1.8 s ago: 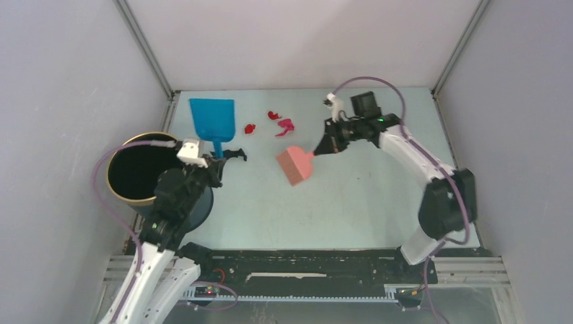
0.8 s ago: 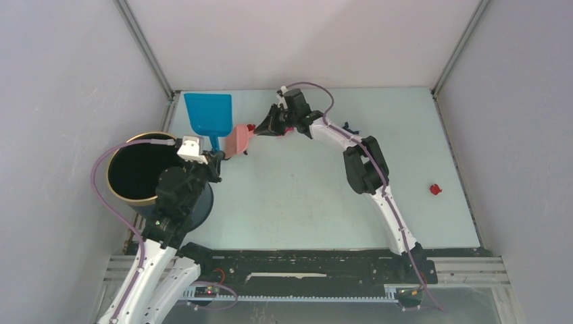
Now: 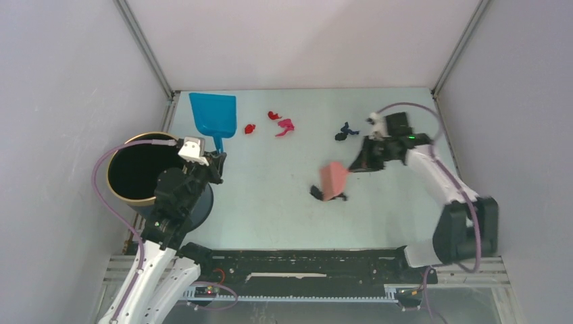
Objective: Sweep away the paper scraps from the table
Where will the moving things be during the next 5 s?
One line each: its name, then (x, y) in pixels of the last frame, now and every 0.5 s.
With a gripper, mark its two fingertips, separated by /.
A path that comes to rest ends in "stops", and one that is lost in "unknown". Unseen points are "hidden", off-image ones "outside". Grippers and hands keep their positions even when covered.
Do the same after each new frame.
blue dustpan: (214, 117) (296, 115) (325, 209) (327, 223) (328, 221) (327, 220) (324, 218) (326, 215) (328, 206) (323, 217) (332, 213)
pink hand brush: (335, 179) (405, 171) (423, 194) (418, 193) (413, 201) (408, 200) (401, 193) (411, 183) (437, 180) (452, 182) (404, 178)
black paper scrap: (328, 194) (357, 196) stops
crumpled red paper scrap: hidden (435, 189) (435, 189) (435, 189) (435, 189) hidden hidden (435, 189) hidden (430, 188) (392, 183)
robot's left gripper: (223, 152)/(225, 152) (274, 149)/(276, 149) (291, 226)/(292, 227) (293, 237)/(294, 239) (296, 233)/(304, 244) (294, 228)/(312, 246) (297, 231)/(305, 238) (300, 238)/(300, 238) (301, 216)/(301, 216) (298, 224)/(298, 224) (308, 220)/(308, 220)
robot's right gripper: (351, 170)/(351, 170) (420, 171)/(420, 171) (438, 193)/(439, 193) (434, 192)/(434, 192) (428, 200)/(428, 200) (424, 202)/(424, 202) (417, 190)/(417, 190) (421, 187)/(421, 187) (450, 179)/(450, 179) (461, 178)/(461, 178) (413, 170)/(413, 170)

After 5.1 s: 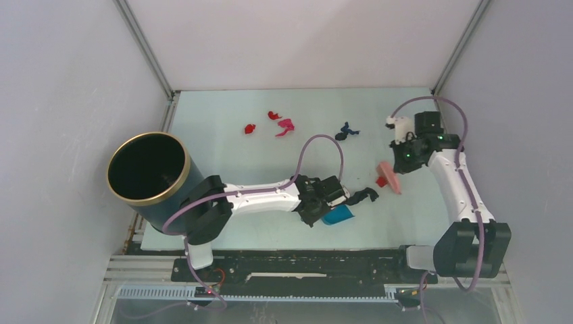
blue dustpan: (335, 212) (332, 209) (334, 207) (326, 198) (326, 201) (326, 202) (324, 202) (326, 202) (314, 203) (295, 211) (306, 210)
pink hand brush: (390, 176) (350, 194) (350, 161) (364, 123) (355, 119) (349, 147) (342, 173) (346, 176) (355, 174) (362, 171) (342, 164)
black paper scrap: (360, 196) (336, 214) (341, 202) (337, 196) (336, 198) (336, 199) (334, 202) (325, 206) (316, 208) (301, 215) (309, 212)
dark blue paper scrap: (346, 132) (346, 132) (346, 132) (346, 132) (346, 134) (345, 154) (339, 187) (334, 190) (336, 182) stops
crumpled red paper scrap: (381, 182) (337, 206) hidden (344, 187) (340, 185) (341, 187) (341, 194) (335, 202) (326, 204) (310, 206) (323, 202)
robot's left gripper: (309, 219)/(309, 219) (308, 216)/(308, 216) (309, 214)/(309, 214) (305, 207)/(305, 207) (304, 210)/(304, 210) (303, 213)/(303, 213) (302, 213)/(302, 213) (302, 212)/(303, 213) (296, 211)/(297, 212) (272, 224)/(273, 225) (281, 223)/(283, 223)
robot's right gripper: (397, 170)/(397, 170) (359, 183)/(360, 183) (366, 149)/(366, 149) (368, 112)/(368, 112) (349, 113)/(349, 113) (352, 144)/(352, 144) (348, 168)/(348, 168) (352, 172)/(352, 172) (378, 155)/(378, 155) (377, 162)/(377, 162) (343, 159)/(343, 158)

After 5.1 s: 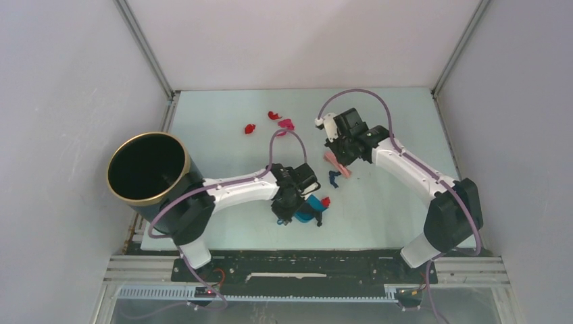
blue dustpan: (308, 209) (323, 202) (326, 203) (328, 206) (335, 207) (340, 202) (340, 189) (329, 182) (317, 177) (299, 169) (259, 148)
pink hand brush: (338, 163) (331, 170) (342, 169) (356, 173) (356, 182) (358, 175) (369, 164) (367, 166) (365, 170) (363, 174) (354, 178)
black paper scrap: (310, 212) (326, 204) (328, 207) (331, 211) (337, 212) (341, 207) (342, 193) (334, 186) (321, 181) (305, 172) (268, 149)
dark blue paper scrap: (334, 178) (330, 190) (329, 193) hidden hidden hidden hidden hidden hidden (296, 162) (259, 139)
crumpled red paper scrap: (325, 201) (341, 194) (347, 192) (348, 193) (346, 193) hidden hidden hidden hidden hidden (246, 139)
robot's left gripper: (284, 222)/(285, 223) (303, 214)/(304, 215) (307, 214)/(308, 215) (298, 221)/(299, 222) (313, 217)/(314, 218) (316, 214)/(317, 215) (319, 201)/(320, 202) (309, 198)/(311, 199) (298, 203)/(299, 204) (283, 195)/(285, 195) (255, 179)/(257, 179)
robot's right gripper: (342, 159)/(342, 159) (338, 163)/(338, 163) (354, 155)/(354, 155) (372, 164)/(372, 164) (363, 175)/(363, 174) (371, 169)/(371, 169) (392, 157)/(393, 158) (388, 161)/(388, 161) (390, 153)/(390, 153) (377, 170)/(377, 170) (370, 170)/(370, 170)

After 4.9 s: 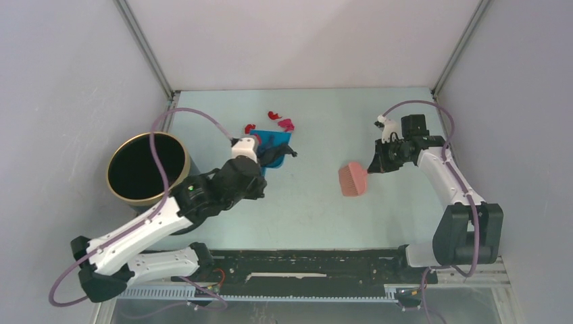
blue dustpan: (269, 150) (212, 137) (174, 127) (161, 124) (166, 129) (148, 116) (155, 105) (243, 114) (292, 187) (300, 193) (296, 191)
black paper scrap: (278, 151) (224, 140) (180, 130) (163, 125) hidden hidden hidden hidden hidden hidden hidden
dark blue paper scrap: (269, 141) (210, 131) (167, 128) (148, 125) hidden hidden hidden hidden hidden hidden hidden
crumpled red paper scrap: (256, 140) (198, 135) (159, 132) (146, 135) hidden hidden hidden hidden hidden hidden hidden
robot's left gripper: (263, 182)/(264, 182) (223, 173)/(224, 172) (202, 156)/(203, 155) (189, 144)/(190, 143) (195, 143)/(195, 142) (180, 126)/(178, 126) (183, 117)/(182, 116) (258, 145)/(259, 145) (275, 200)/(276, 201) (271, 201)/(289, 211) (263, 207)/(279, 214)

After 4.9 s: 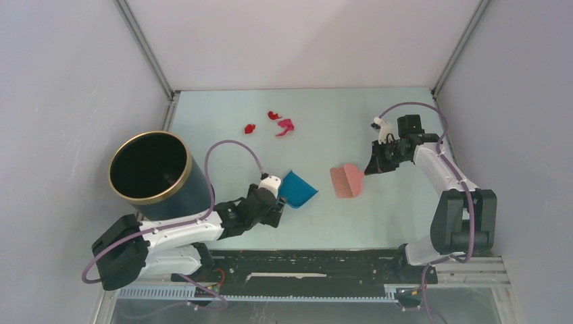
blue dustpan: (296, 191) (297, 191) (291, 183) (276, 194) (269, 212) (265, 215) (261, 218) (260, 219) (275, 221) (277, 224) (262, 224)
pink hand brush: (348, 180) (348, 180) (345, 174) (336, 120) hidden (260, 123) (288, 157) (311, 148) hidden (274, 124) hidden
crumpled red paper scrap: (250, 129) (250, 129) (250, 129) (250, 129) (250, 130) (251, 133) (266, 162) (271, 171) stops
magenta paper scrap: (286, 127) (286, 127) (286, 127) (286, 127) (286, 127) hidden (295, 141) (295, 141) (295, 141) (295, 141) (311, 166)
robot's left gripper: (262, 204)/(280, 212) (273, 208)/(280, 212) (274, 205)/(276, 206) (263, 219)/(266, 219) (253, 235)/(256, 236) (251, 240)/(254, 240) (247, 242)/(250, 243) (244, 242)/(247, 243) (260, 245)/(263, 246) (269, 249)/(271, 250) (240, 247)/(243, 248)
robot's right gripper: (368, 173)/(368, 173) (367, 173)/(367, 173) (361, 164)/(361, 164) (328, 111)/(328, 111) (277, 103)/(277, 103) (268, 120)/(268, 120) (297, 155)/(297, 155) (335, 165)/(335, 165) (293, 107)/(293, 106) (278, 115)/(278, 115) (304, 160)/(304, 160)

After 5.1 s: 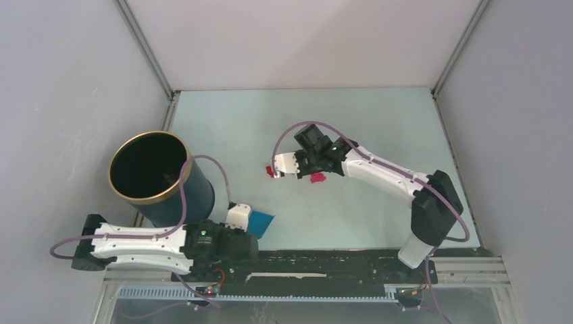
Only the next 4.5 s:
blue dustpan: (256, 224) (261, 225) (269, 228) (281, 227) (301, 223) (305, 217) (308, 214) (313, 210) (312, 204) (307, 205)
pink hand brush: hidden hidden hidden (304, 181) (316, 186) (321, 202) (332, 198) (343, 189) stops
crumpled red paper scrap: (271, 171) (272, 172) (273, 174) (292, 194) (295, 204) hidden (303, 186) stops
curled red paper scrap: hidden hidden hidden hidden (311, 185) hidden (324, 207) (336, 197) (333, 191) (349, 181)
robot's left gripper: (238, 247)/(241, 248) (253, 245)/(256, 246) (253, 249)/(256, 249) (254, 250)/(257, 251) (281, 248)/(284, 249) (289, 238)/(291, 239) (290, 234)/(293, 235) (292, 234)/(294, 235) (301, 228)/(304, 229) (287, 230)/(289, 231)
robot's right gripper: (308, 162)/(308, 162) (306, 138)/(306, 138) (280, 157)/(280, 157) (313, 177)/(313, 177) (327, 178)/(327, 178) (331, 193)/(331, 193) (348, 188)/(349, 188) (358, 182)/(358, 182) (348, 182)/(348, 182) (357, 184)/(358, 183)

